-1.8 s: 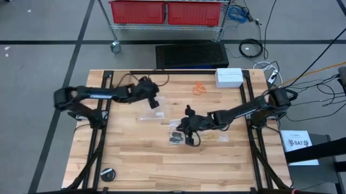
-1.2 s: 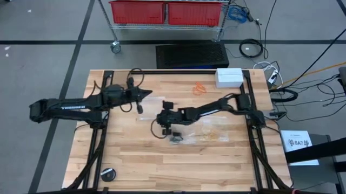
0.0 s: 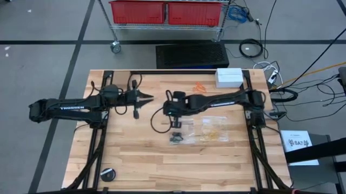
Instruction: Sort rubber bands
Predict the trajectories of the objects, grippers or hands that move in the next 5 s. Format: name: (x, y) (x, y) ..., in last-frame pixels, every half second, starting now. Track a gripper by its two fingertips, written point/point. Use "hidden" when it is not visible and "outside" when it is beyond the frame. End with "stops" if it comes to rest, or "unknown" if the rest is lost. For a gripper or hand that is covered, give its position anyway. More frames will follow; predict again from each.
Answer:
clear plastic bag: (167, 108) (172, 108) (171, 108) (170, 108) (170, 107) (170, 106) (170, 106) (170, 106) (170, 106) (172, 107) (173, 107)
robot's left gripper: (153, 97)/(153, 100) (155, 98)/(155, 106) (156, 97)/(156, 104) (156, 101)/(156, 102) (156, 102)/(156, 102) (156, 100)/(156, 100) (156, 100)/(156, 100) (156, 100)/(156, 100) (156, 100)/(156, 100) (162, 101)/(162, 107) (162, 103)/(162, 104)
robot's right gripper: (171, 110)/(171, 110) (175, 101)/(175, 101) (173, 105)/(173, 105) (174, 105)/(174, 105) (172, 105)/(172, 104) (162, 104)/(162, 99) (159, 100)/(159, 98) (161, 100)/(161, 100) (165, 102)/(165, 102) stops

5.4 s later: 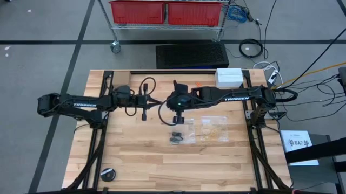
robot's right gripper: (170, 106)/(170, 105) (183, 108)/(183, 108) (189, 112)/(189, 111) (181, 110)/(182, 106) (175, 102)/(175, 102) (175, 104)/(175, 104) (171, 105)/(171, 105) (170, 108)/(170, 108) (163, 110)/(164, 107) (168, 112)/(169, 108) (191, 97)/(194, 92)

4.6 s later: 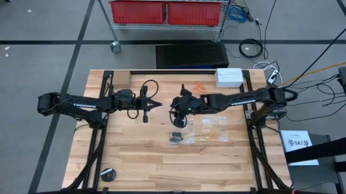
orange rubber band: (197, 91) hidden hidden hidden hidden hidden hidden hidden hidden (172, 101) (171, 102)
robot's right gripper: (169, 112)/(170, 107) (195, 97)/(199, 92) (197, 93)/(201, 88) (196, 97)/(200, 91) (197, 95)/(197, 95) (190, 93)/(190, 93) (194, 96)/(197, 92) (195, 96)/(197, 94) (187, 100)/(187, 100) (177, 105)/(177, 105) (174, 105)/(174, 105)

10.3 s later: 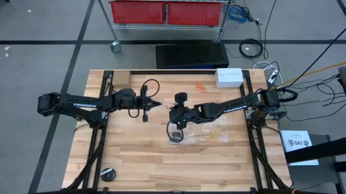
orange rubber band: (168, 108) (168, 107) (167, 105) (167, 106) hidden hidden hidden (177, 106) stops
robot's right gripper: (171, 108)/(171, 108) (169, 111)/(169, 111) (167, 108)/(167, 108) (164, 105)/(164, 105) (161, 101)/(161, 101) (160, 111)/(161, 108) (169, 110)/(171, 105) (189, 116)/(190, 111) (183, 114)/(184, 110) (181, 108)/(182, 108) (182, 107)/(182, 107)

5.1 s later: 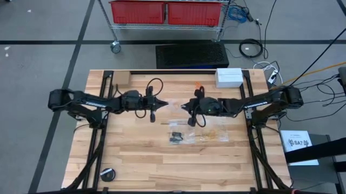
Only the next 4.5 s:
orange rubber band: (200, 86) (200, 86) (200, 86) (200, 86) (199, 88) (199, 92) (193, 97) hidden hidden hidden
robot's right gripper: (181, 106)/(181, 106) (184, 105)/(185, 104) (191, 104)/(194, 99) (204, 92)/(207, 88) (204, 95)/(207, 92) (203, 92)/(203, 92) (198, 95)/(198, 95) (187, 97)/(187, 97) (183, 93)/(183, 93) (183, 94)/(183, 94)

